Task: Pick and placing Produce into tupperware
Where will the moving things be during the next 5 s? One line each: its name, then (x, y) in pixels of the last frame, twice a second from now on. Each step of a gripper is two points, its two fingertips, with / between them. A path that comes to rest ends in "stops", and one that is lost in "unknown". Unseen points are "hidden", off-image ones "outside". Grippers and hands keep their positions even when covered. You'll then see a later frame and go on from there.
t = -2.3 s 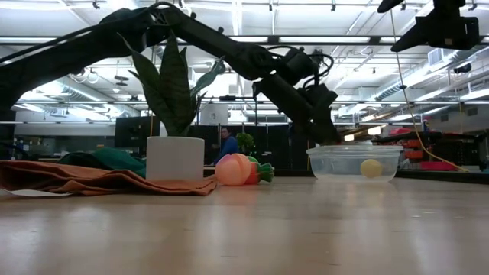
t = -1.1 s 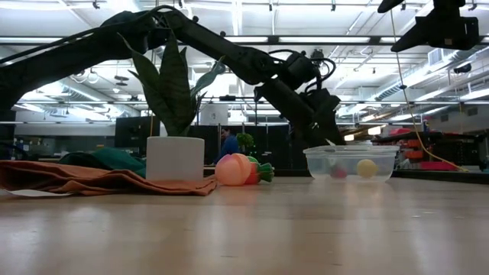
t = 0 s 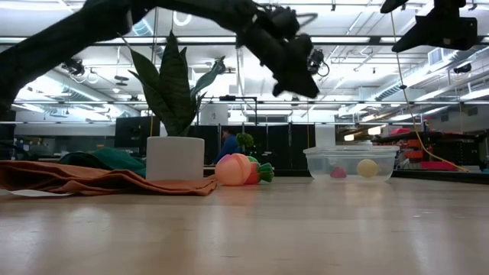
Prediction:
robot's left gripper: (314, 97)/(317, 93) (269, 92)/(270, 89) (234, 94)/(239, 89) (196, 100)/(208, 95) (177, 121)/(202, 119) (178, 136)/(209, 135) (171, 146)/(201, 149) (173, 147)/(206, 151) (180, 149)/(214, 151) (171, 149)/(205, 154) (169, 163)/(205, 168)
robot's right gripper: (383, 17)/(392, 48) (380, 18)/(388, 48) (375, 20)/(381, 48) (367, 24)/(374, 48) (365, 35)/(372, 56) stops

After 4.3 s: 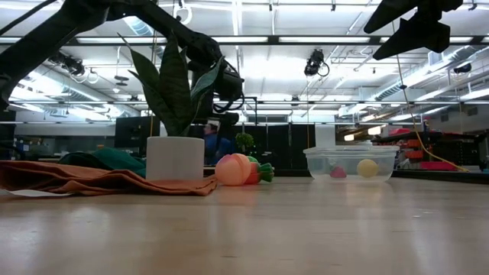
yellow toy lemon: hidden hidden hidden hidden hidden hidden hidden hidden (207, 154) (230, 125) (261, 99)
robot's left gripper: (180, 148)/(214, 151) (166, 159)/(202, 166) (172, 165)/(206, 168) (169, 163)/(204, 168) (171, 164)/(206, 168) (170, 171)/(206, 176) (174, 172)/(206, 176) (181, 173)/(200, 175) (195, 159)/(214, 159) (222, 132)/(238, 128) (255, 107)/(269, 98)

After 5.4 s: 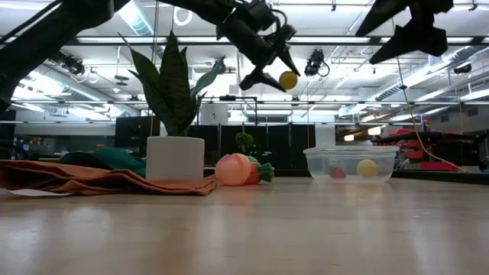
red toy strawberry: (338, 172) (338, 172) (338, 172) (338, 172) (338, 172) (338, 172) (338, 172) (338, 172) (337, 172) (340, 172) (358, 172)
yellow toy lemon: (288, 80) (308, 84) (313, 79) (323, 92) (326, 104) (326, 116) (325, 126) (324, 136) (324, 144) (326, 151) (327, 161)
robot's left gripper: (285, 89)/(298, 75) (307, 93)/(318, 77) (312, 88)/(321, 71) (324, 98)/(332, 80) (328, 112)/(336, 97) (330, 115)/(338, 104) (332, 114)/(339, 105) (328, 118)/(335, 112) (328, 146)/(335, 142) (328, 148)/(337, 143) (330, 131)/(340, 123)
robot's right gripper: (359, 39)/(369, 60) (344, 10)/(354, 33) (343, 9)/(353, 33) (342, 8)/(353, 32) (342, 8)/(352, 32) (341, 6)/(352, 31) (338, 0)/(348, 26) outside/(348, 26) outside/(347, 25) stops

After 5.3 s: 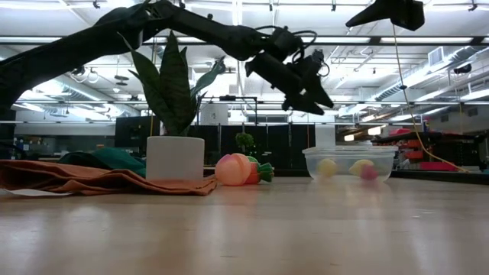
robot's left gripper: (322, 112)/(331, 104) (310, 89)/(313, 83) outside outside outside outside outside outside outside outside outside
robot's right gripper: outside/(346, 23) outside/(346, 24) (340, 7)/(350, 31) (342, 8)/(351, 32) (343, 8)/(353, 32) (328, 20)/(336, 42) (290, 68)/(296, 85) (279, 128)/(282, 131) (266, 155)/(270, 154) (258, 166)/(263, 165) (258, 171)/(263, 170)

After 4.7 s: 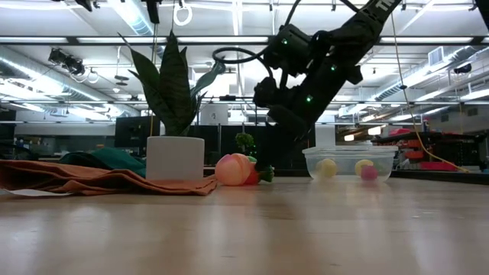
orange toy carrot: (249, 173) (249, 173) (249, 173) (249, 173) (248, 173) (247, 173) (252, 168) (269, 151) (296, 125) (319, 121) (332, 144)
robot's right gripper: (257, 169)/(262, 168) (258, 172)/(263, 171) (255, 171)/(261, 171) (255, 171)/(261, 171) (257, 171)/(260, 171) (258, 171)/(260, 172) (265, 172)/(267, 173) (283, 152)/(285, 153) (311, 119)/(313, 120) (336, 117)/(341, 118) (344, 148)/(350, 148)

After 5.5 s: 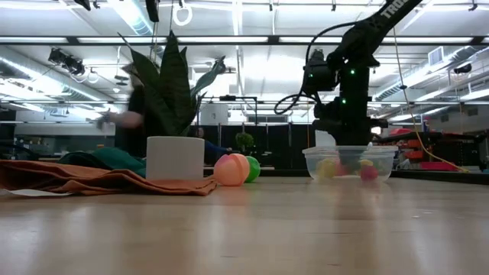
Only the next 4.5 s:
robot's right gripper: (346, 164)/(352, 163) (342, 163)/(351, 162) (338, 147)/(348, 147) (308, 86)/(311, 92) (271, 110)/(276, 115) (252, 135)/(264, 141) (244, 150)/(259, 152) (240, 161)/(256, 163) (237, 165)/(254, 167) (239, 165)/(252, 168)

